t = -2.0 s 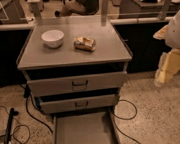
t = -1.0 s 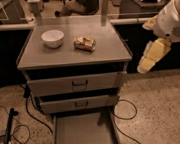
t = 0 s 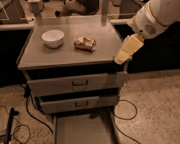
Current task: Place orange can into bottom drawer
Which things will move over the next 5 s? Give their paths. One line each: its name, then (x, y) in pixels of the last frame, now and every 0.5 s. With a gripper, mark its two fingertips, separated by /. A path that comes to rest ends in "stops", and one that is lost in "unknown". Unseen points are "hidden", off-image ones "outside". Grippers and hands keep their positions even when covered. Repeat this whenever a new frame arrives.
orange can: (85, 44) (85, 44) (85, 44) (85, 44) (85, 44) (85, 44) (85, 44) (85, 44) (85, 44) (84, 45) (79, 46)
robot gripper: (118, 62)/(127, 23) (108, 58)/(114, 22) (96, 55)/(103, 20) (87, 54)/(94, 21) (81, 54)/(87, 24) (81, 53)/(87, 25) (80, 52)/(87, 26) (79, 53)/(87, 28) (79, 57)/(86, 33) (79, 58)/(86, 36) (80, 55)/(83, 42)

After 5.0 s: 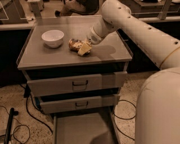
orange can: (79, 46) (79, 47) (78, 46) (79, 45) (84, 46) (91, 49) (100, 66) (97, 71) (89, 88) (85, 103) (85, 111)
robot gripper: (80, 55)/(83, 42) (80, 54)/(82, 43) (80, 53)/(82, 42) (81, 53)/(83, 41) (87, 54)/(88, 41) (95, 59)/(96, 45) (103, 78)/(106, 60) (100, 83)/(103, 66) (91, 100)/(95, 84) (87, 114)/(90, 99) (88, 120)/(90, 106)

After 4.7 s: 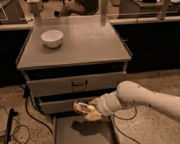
orange can: (84, 109) (86, 112) (86, 114) (84, 116) (84, 120) (85, 120) (88, 120) (91, 120) (91, 120) (91, 121) (91, 124)
robot gripper: (87, 119)/(89, 103) (89, 121)/(91, 107) (88, 123)/(90, 109) (87, 125)/(88, 111) (86, 127)/(87, 115) (87, 128)/(88, 115) (90, 128)/(92, 115) (92, 127)/(94, 116) (92, 127)/(94, 116) (92, 128)/(94, 117) (92, 131)/(95, 120)

